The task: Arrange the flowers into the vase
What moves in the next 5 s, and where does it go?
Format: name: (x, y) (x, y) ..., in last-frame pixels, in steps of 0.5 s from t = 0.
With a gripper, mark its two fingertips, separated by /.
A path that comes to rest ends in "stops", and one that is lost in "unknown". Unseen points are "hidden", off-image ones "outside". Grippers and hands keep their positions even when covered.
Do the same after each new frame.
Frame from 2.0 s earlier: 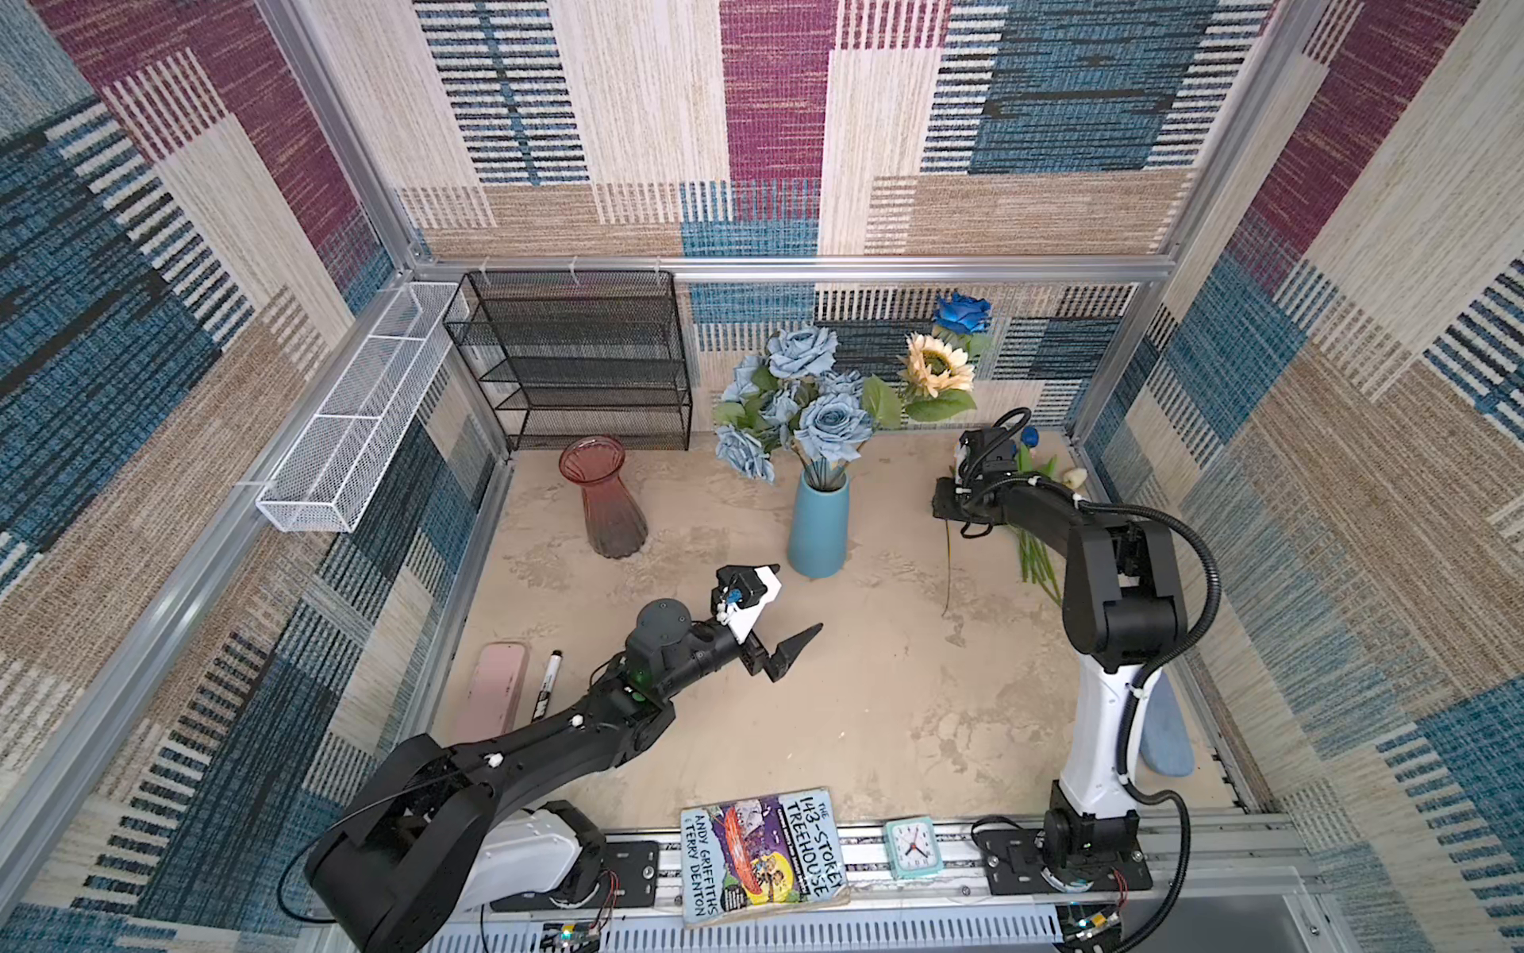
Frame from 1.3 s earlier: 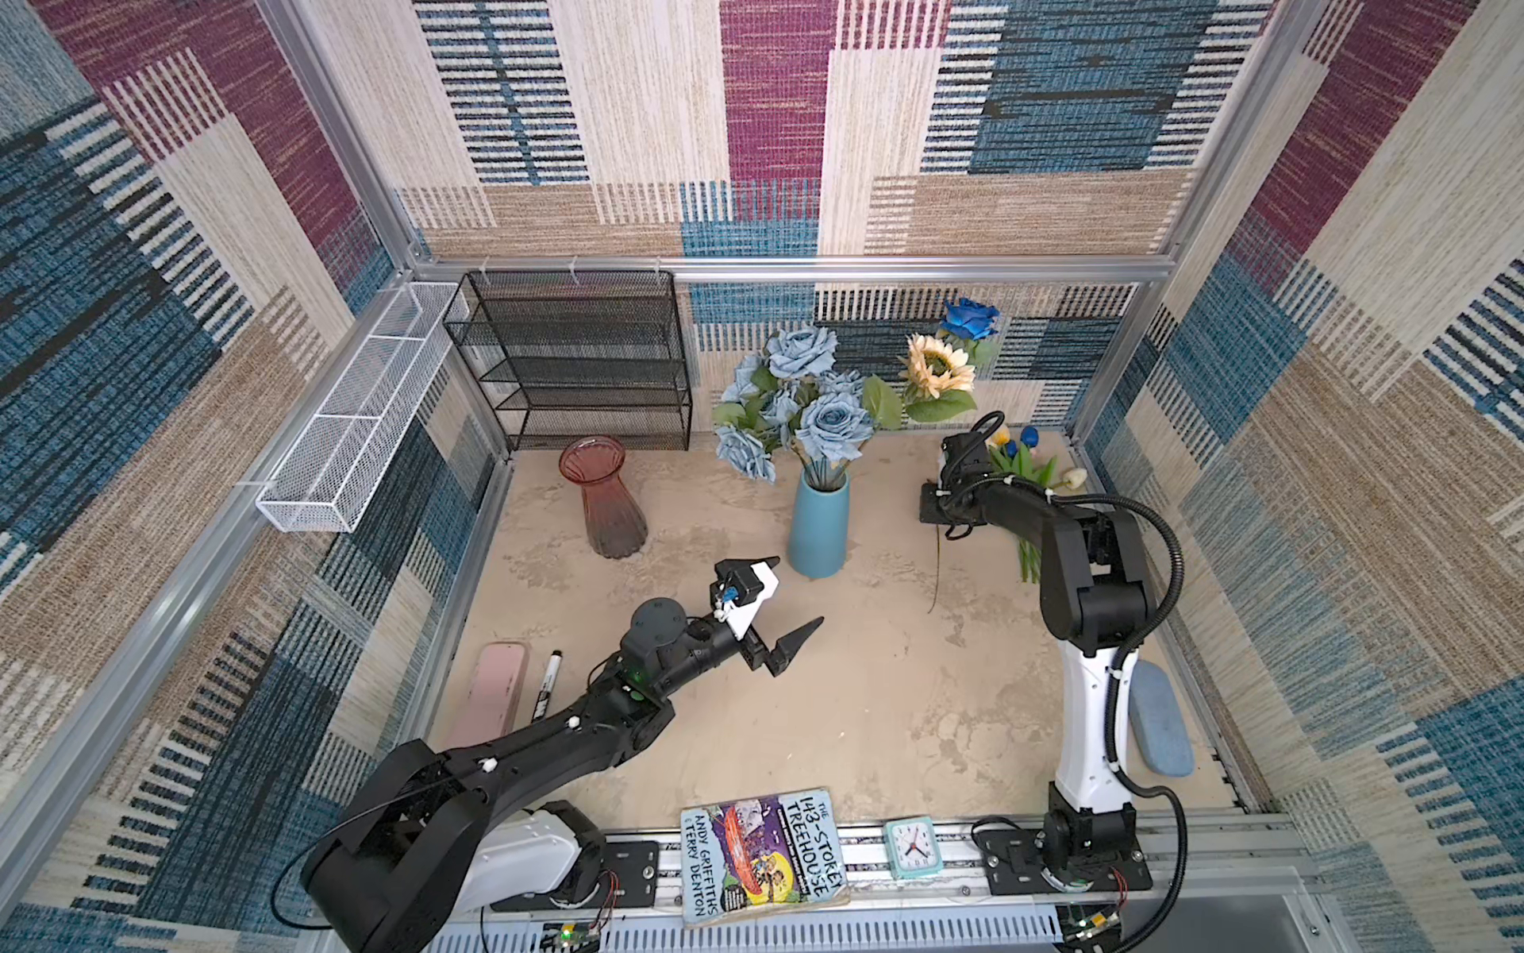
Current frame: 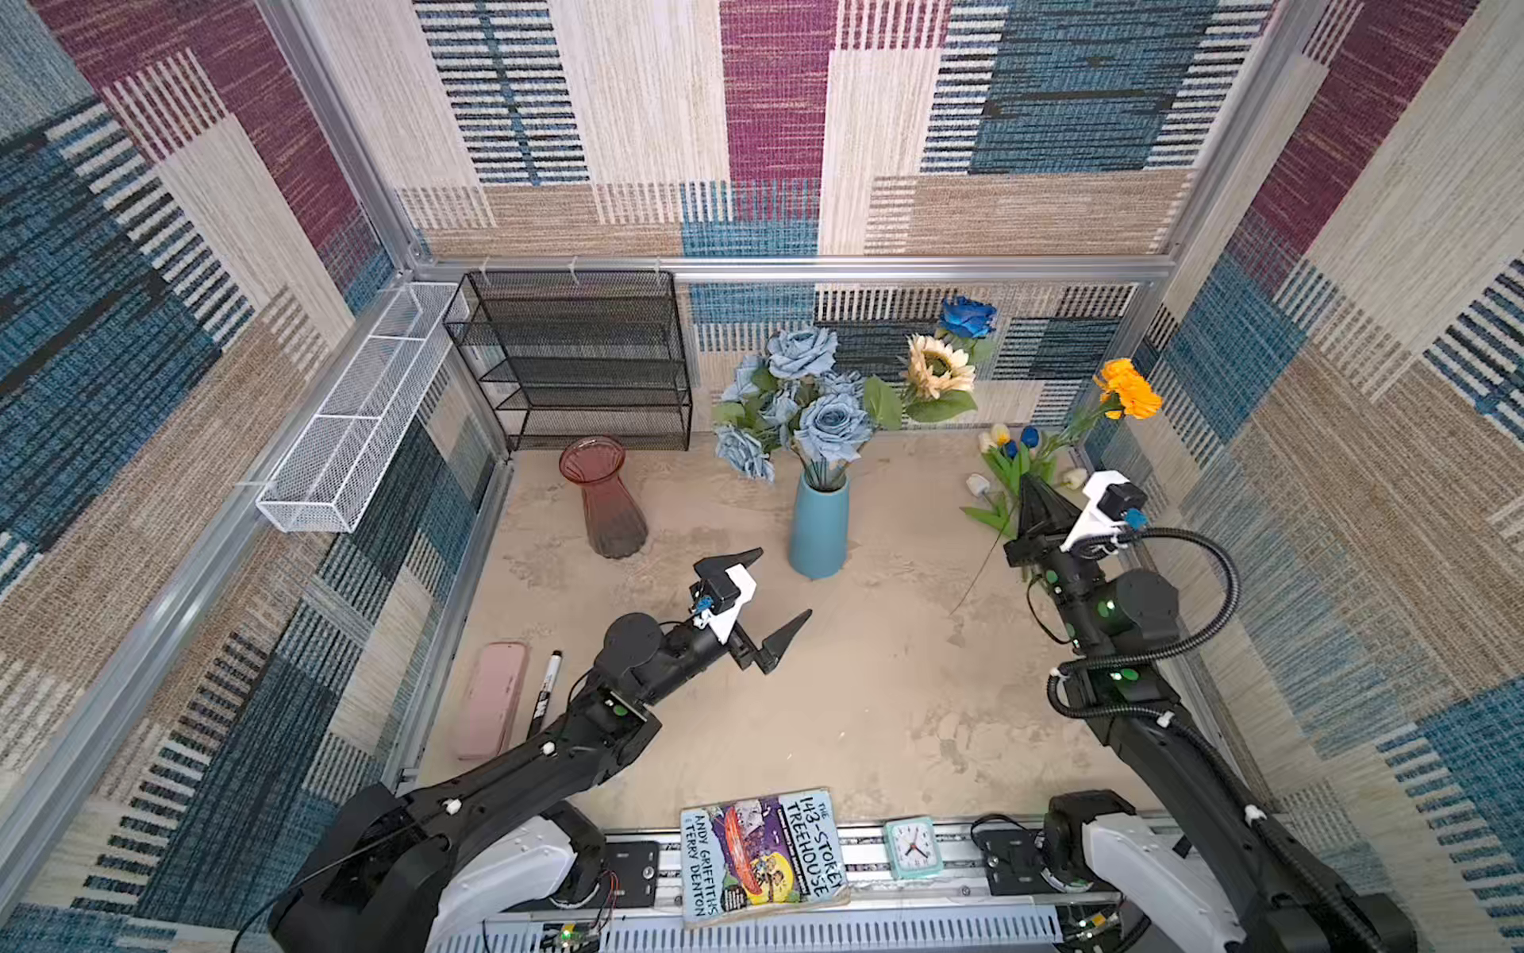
orange flower: (1064, 462) (1006, 403) (957, 365) (934, 354) (916, 372) (920, 375) (932, 360) (921, 364) (897, 397) (891, 419) (892, 428)
robot's right gripper: (1022, 476)/(1024, 476) (949, 437)/(951, 436) (908, 390)/(910, 389) (888, 375)/(889, 373) (875, 401)/(877, 400) (877, 403)/(879, 402) (894, 382)/(896, 380) (878, 381)/(880, 380) (864, 429)/(865, 428) (861, 451)/(863, 449) (856, 455)/(883, 432)

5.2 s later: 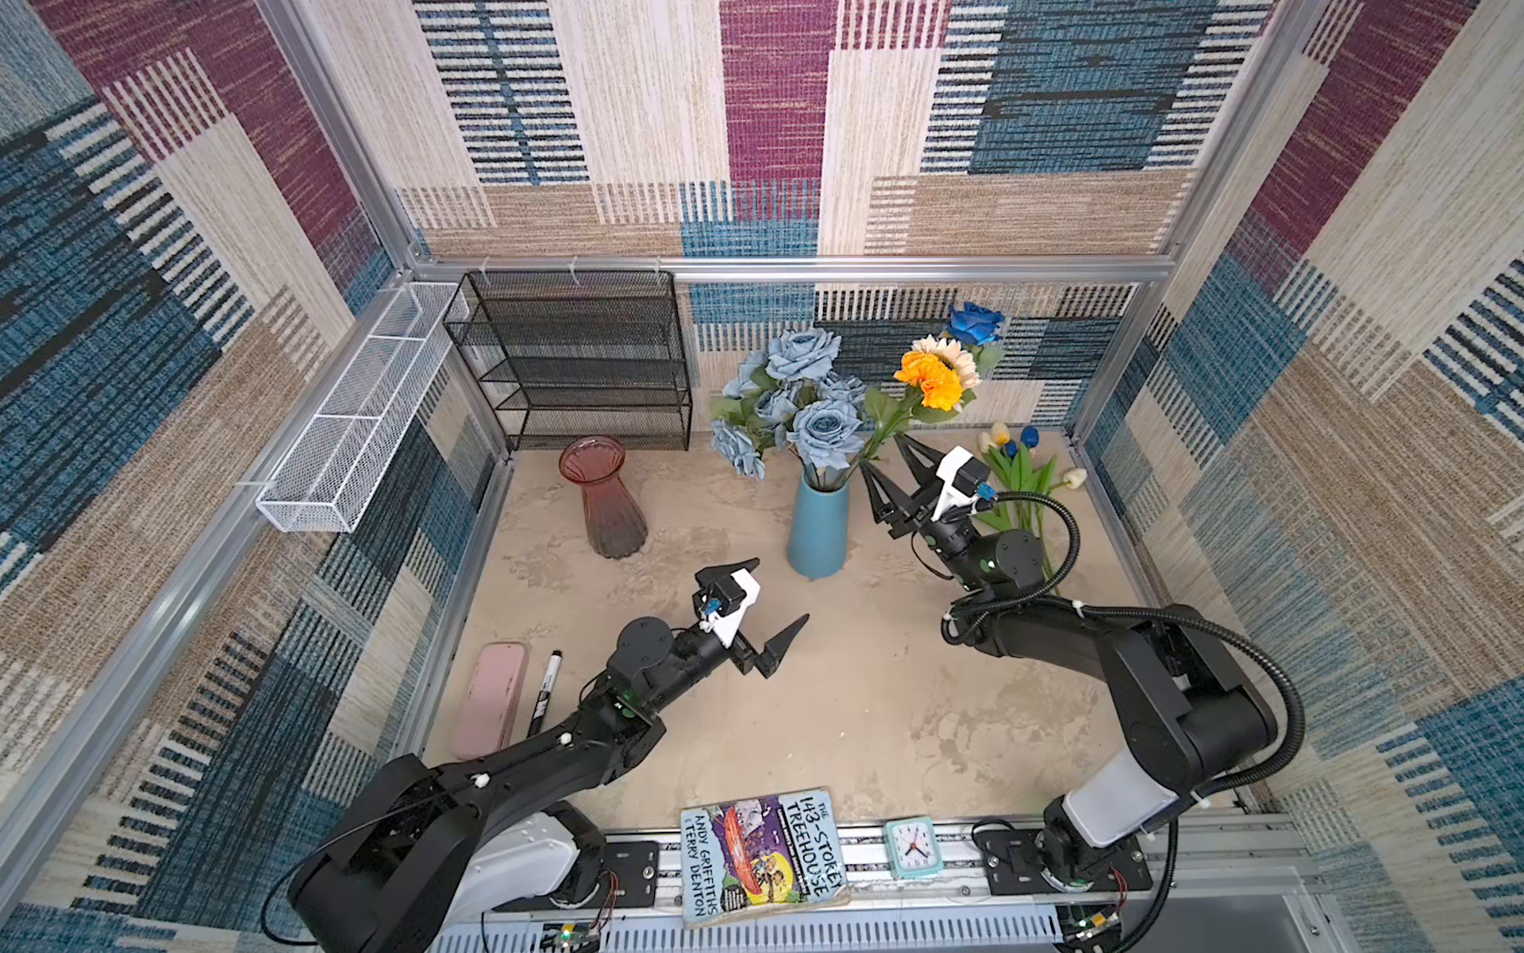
orange flower: (893, 429) (893, 429) (890, 432) (883, 437) (876, 443) (881, 436) (869, 395) (844, 366) (821, 352) stops
blue ceramic vase: (819, 527) (819, 527) (820, 526) (822, 524) (824, 522) (826, 515) (805, 474) (785, 454) (770, 442) stops
pale blue rose bouquet: (791, 419) (791, 419) (793, 417) (799, 411) (805, 405) (807, 398) (783, 362) (754, 347) (736, 341) stops
cream sunflower: (905, 410) (905, 410) (906, 414) (908, 424) (910, 434) (914, 422) (888, 379) (860, 351) (840, 340) stops
dark blue rose: (926, 388) (926, 388) (931, 396) (940, 411) (950, 426) (952, 412) (919, 365) (882, 338) (863, 330) stops
robot's left gripper: (759, 562)/(807, 616) (768, 538)/(816, 587) (789, 497)/(836, 536) (805, 480)/(852, 514) (813, 478)/(854, 507) (811, 469)/(853, 496) (781, 434)/(827, 452) (748, 412)/(794, 423) (745, 414)/(791, 425) (740, 423)/(792, 441) (664, 466)/(727, 486)
robot's right gripper: (863, 462)/(896, 436) (880, 509)/(921, 475) (917, 572)/(972, 534) (923, 597)/(977, 564) stops

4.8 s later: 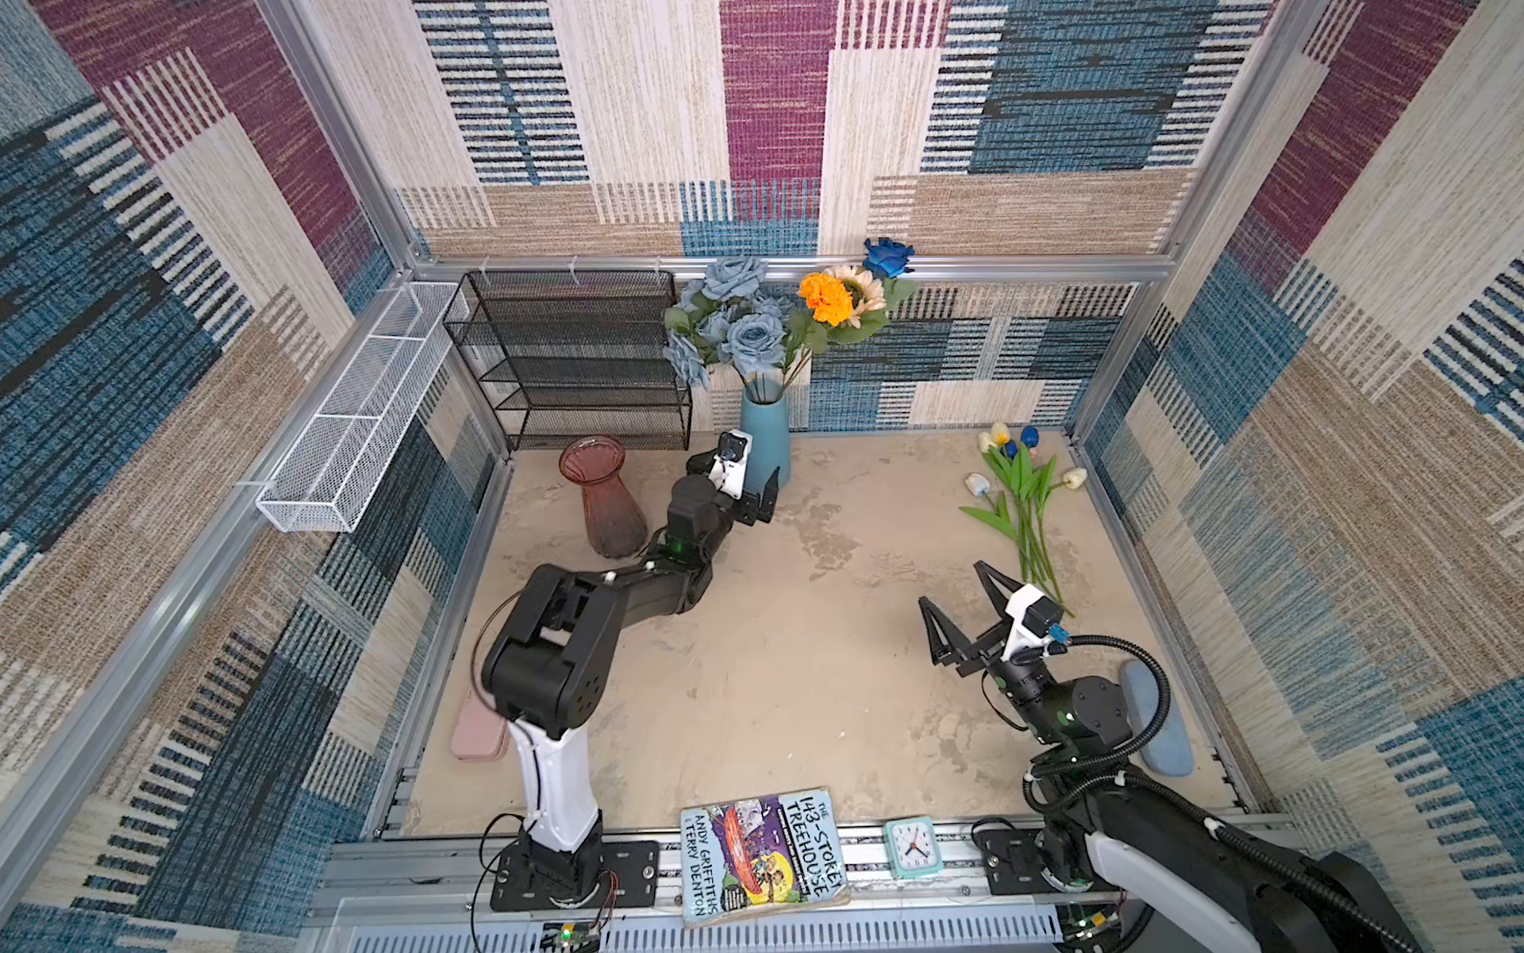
red glass vase: (605, 498) (605, 498) (605, 497) (602, 493) (599, 490) (599, 491) (638, 510) (750, 560) (818, 591) stops
robot's left gripper: (724, 449)/(778, 469) (590, 519)/(655, 528) (582, 492)/(642, 500) (578, 472)/(637, 478) (572, 467)/(623, 469) (576, 464)/(618, 465) (601, 476)/(642, 481) (747, 526)/(781, 553) (821, 555)/(848, 590) (827, 559)/(854, 594) (820, 549)/(857, 601)
robot's right gripper: (922, 599)/(975, 566) (918, 601)/(970, 567) (920, 601)/(971, 566) (921, 603)/(973, 567) (919, 604)/(970, 568) (918, 600)/(969, 564) (915, 536)/(971, 510) (959, 426)/(992, 431) (975, 458)/(1008, 461) stops

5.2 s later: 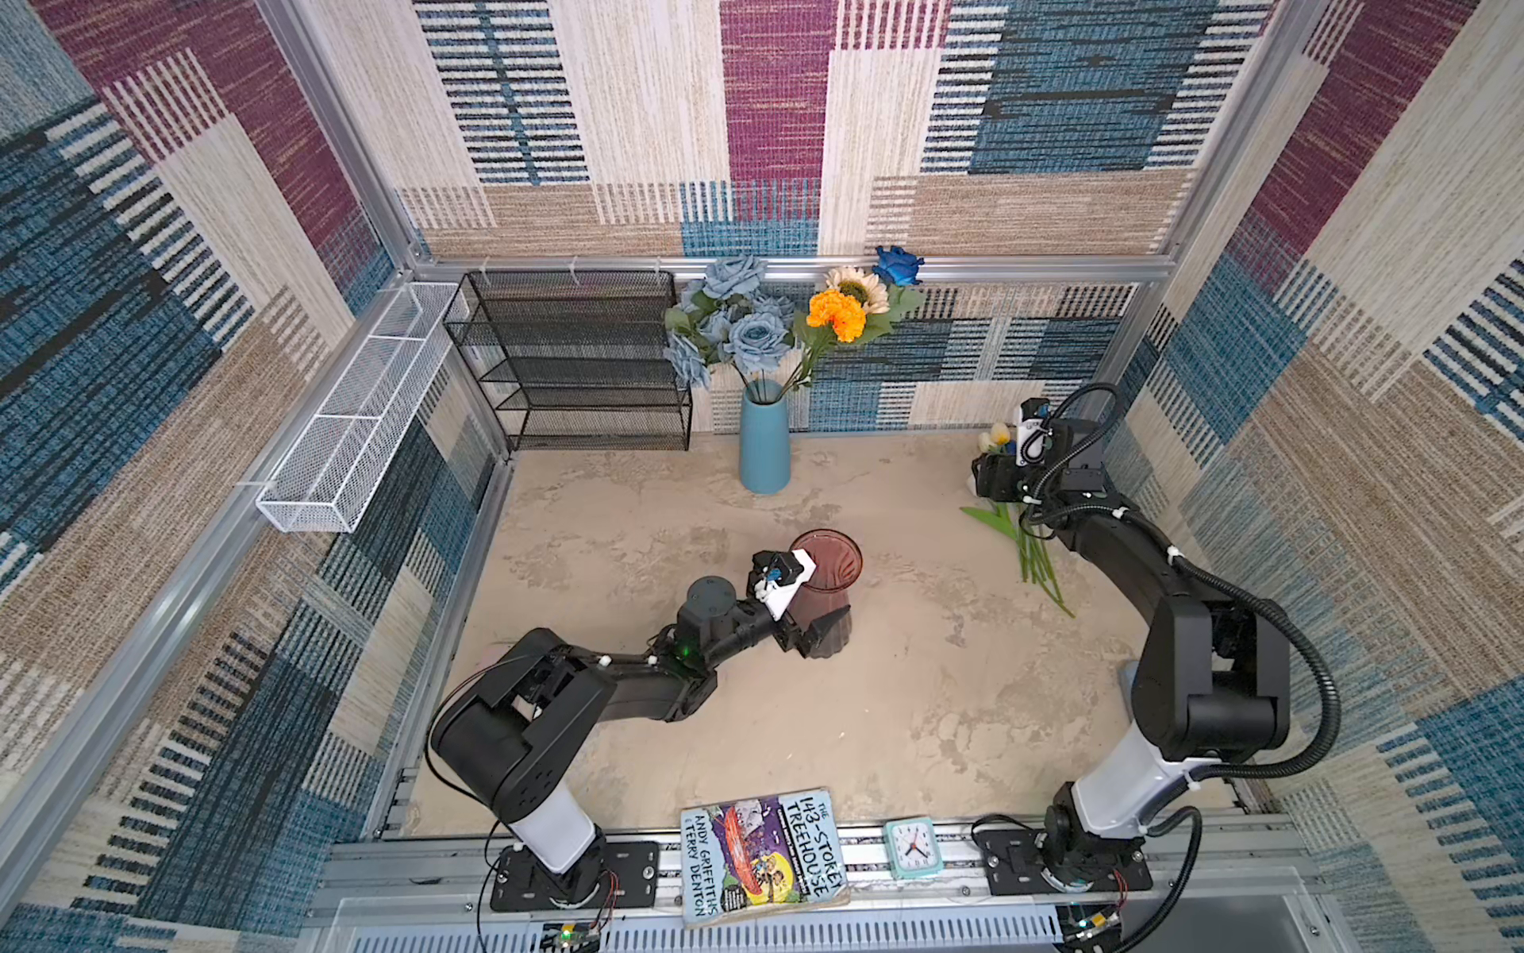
white tulip: (1010, 534) (1010, 534) (1010, 534) (1008, 534) (1006, 514) (1005, 479) (990, 421) (929, 405) (864, 440) (830, 502) (812, 552)
robot's left gripper: (809, 556)/(848, 608) (779, 570)/(822, 627) (780, 583)/(822, 639) (790, 570)/(831, 628) (792, 566)/(833, 625) (781, 557)/(825, 617) stops
robot's right gripper: (975, 464)/(1020, 464) (993, 499)/(1018, 496) (993, 519)/(1020, 514) (989, 532)/(1009, 528) (992, 518)/(999, 517) (997, 474)/(1001, 473) (989, 421)/(994, 419) (916, 418)/(919, 414) (854, 445)/(856, 441) (815, 516)/(818, 509) (812, 537)/(831, 504)

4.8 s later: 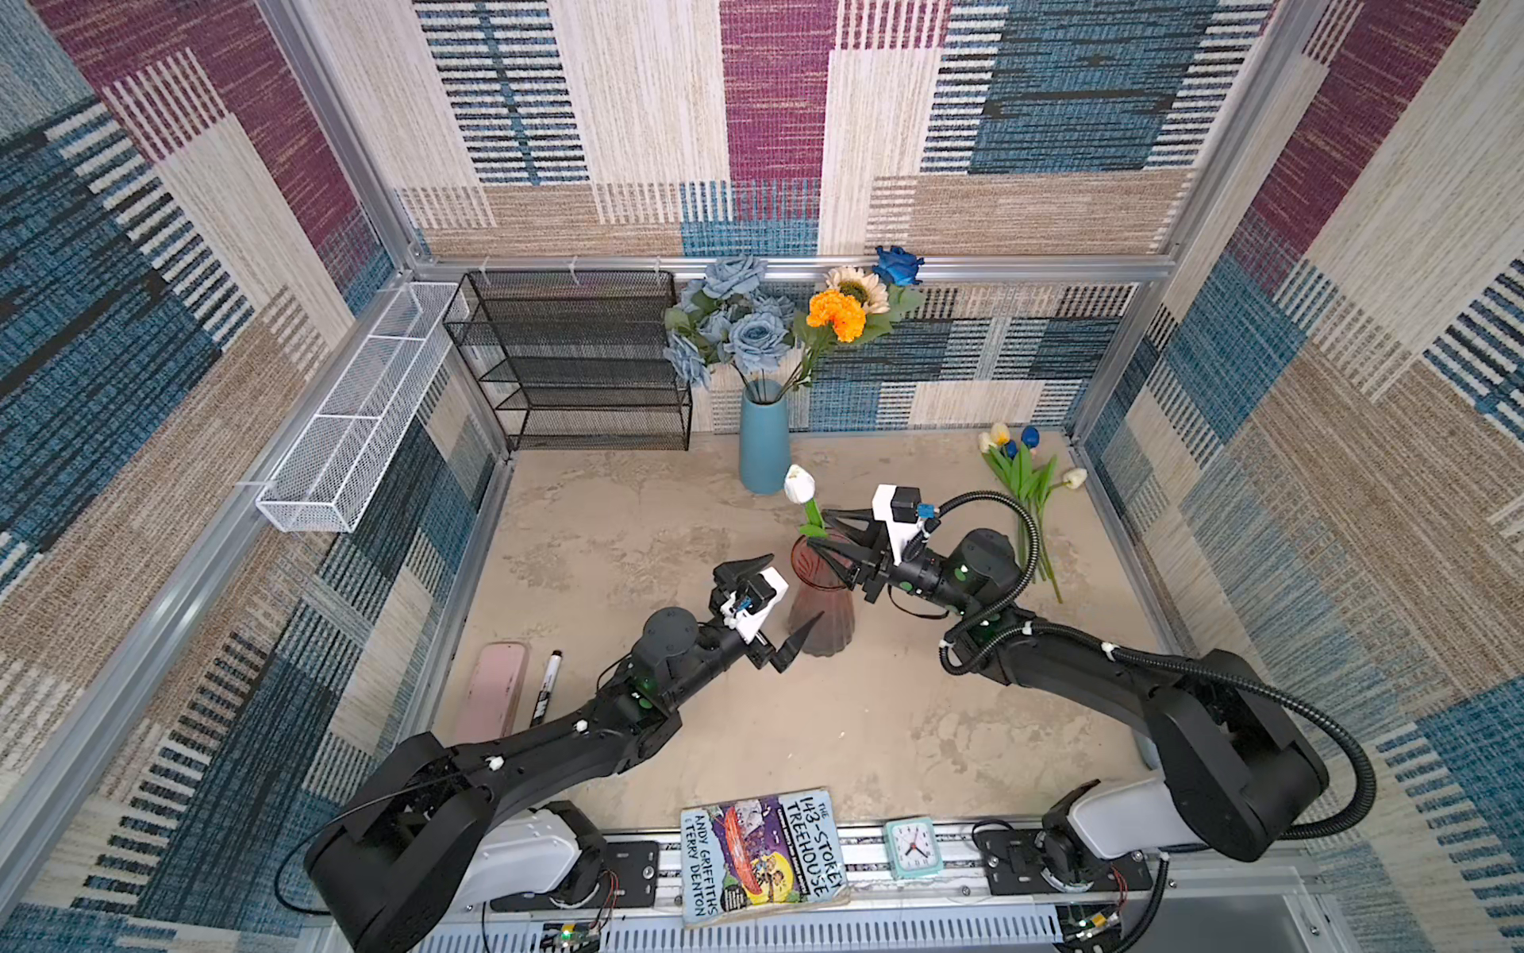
blue tulip: (1026, 500) (1026, 500) (1026, 500) (1026, 500) (1026, 500) (1026, 501) (1025, 502) (1024, 503) (1025, 497) (1017, 464) (985, 420)
yellow tulip: (1017, 496) (1017, 496) (1017, 496) (1017, 496) (1017, 496) (1015, 496) (1014, 497) (1012, 498) (1015, 492) (1008, 459) (974, 415)
robot's left gripper: (773, 558)/(821, 613) (759, 553)/(809, 611) (773, 610)/(809, 678) (798, 624)/(828, 689) (804, 618)/(835, 681) (807, 612)/(838, 675) (807, 607)/(839, 670) (805, 607)/(837, 671) (804, 608)/(836, 670) (798, 603)/(832, 665) (789, 592)/(828, 654)
robot's right gripper: (810, 540)/(822, 514) (844, 493)/(879, 458) (1004, 446)/(1022, 448) (1023, 494)/(1037, 496) (1021, 513)/(1032, 513) (1024, 500)/(1031, 500) (1007, 500)/(1016, 501) (1015, 515)/(1028, 517) (1020, 511)/(1024, 512) (1026, 490)/(1028, 490) (984, 444)/(986, 444)

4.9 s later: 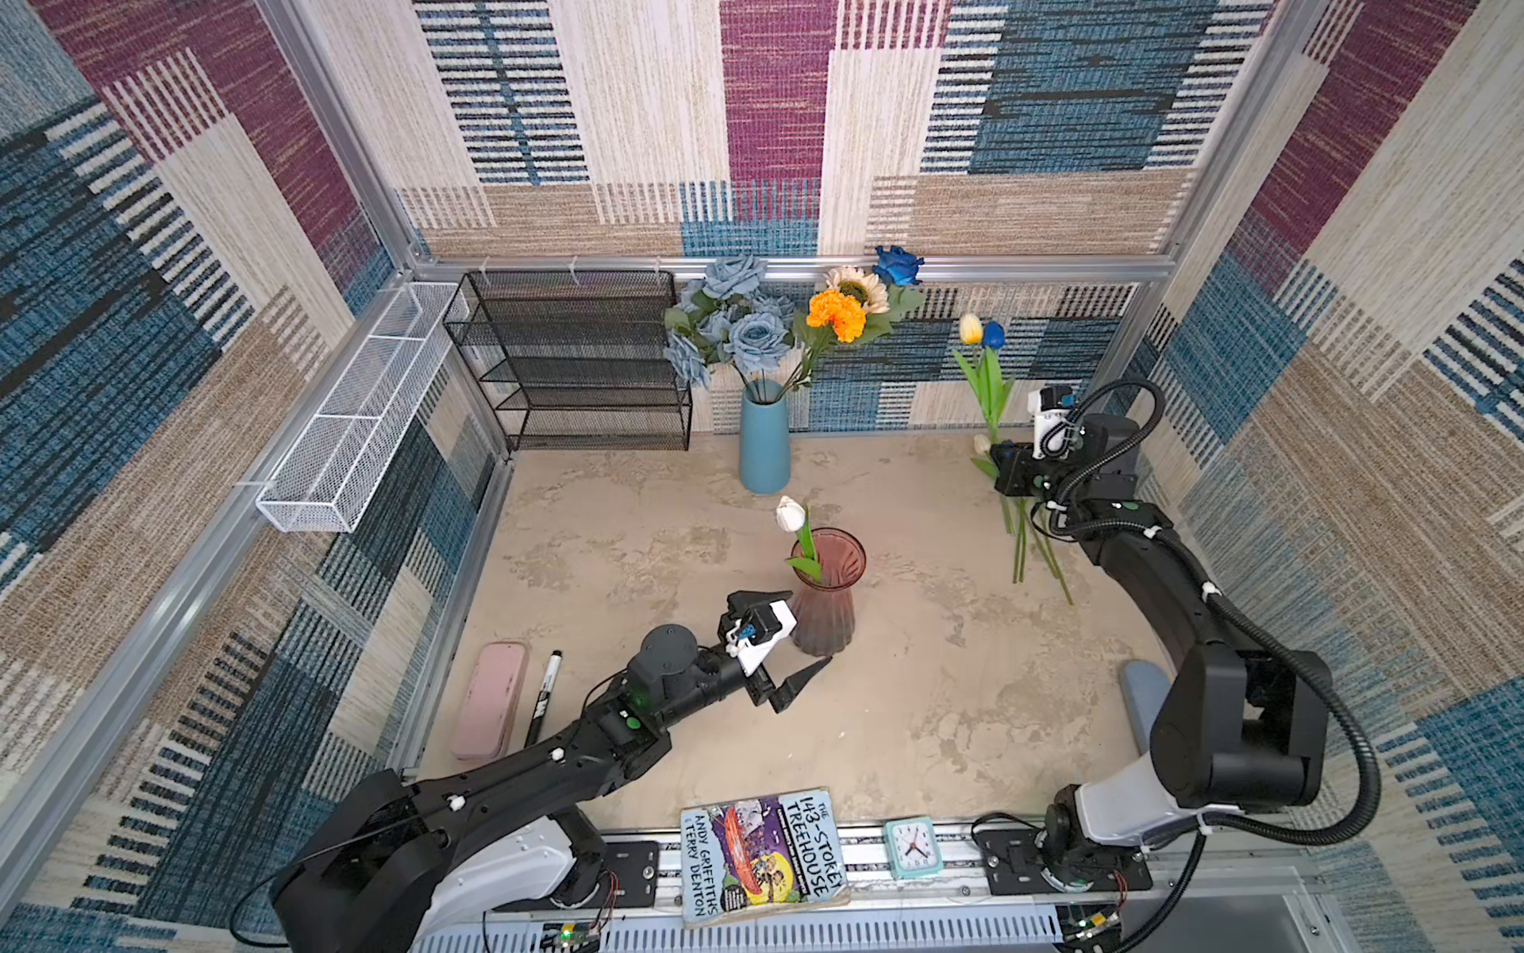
blue tulip: (998, 415) (950, 459) (925, 527) (915, 550) (914, 541) (923, 505) (898, 448) (842, 428) (819, 461) (815, 510) (826, 538)
yellow tulip: (986, 410) (940, 454) (915, 523) (906, 546) stops
robot's left gripper: (792, 595)/(829, 658) (784, 596)/(823, 657) (787, 598)/(825, 658) (788, 598)/(826, 658) (788, 597)/(826, 658) (784, 591)/(824, 653) (768, 574)/(816, 636) stops
robot's right gripper: (994, 450)/(995, 450) (942, 526)/(943, 526) (918, 548)/(924, 550) (903, 558)/(913, 560) (908, 553)/(910, 553) (918, 522)/(920, 523) (899, 460)/(900, 459) (832, 460)/(832, 459) (819, 498)/(820, 496) (821, 529)/(829, 514) (868, 498)/(893, 475)

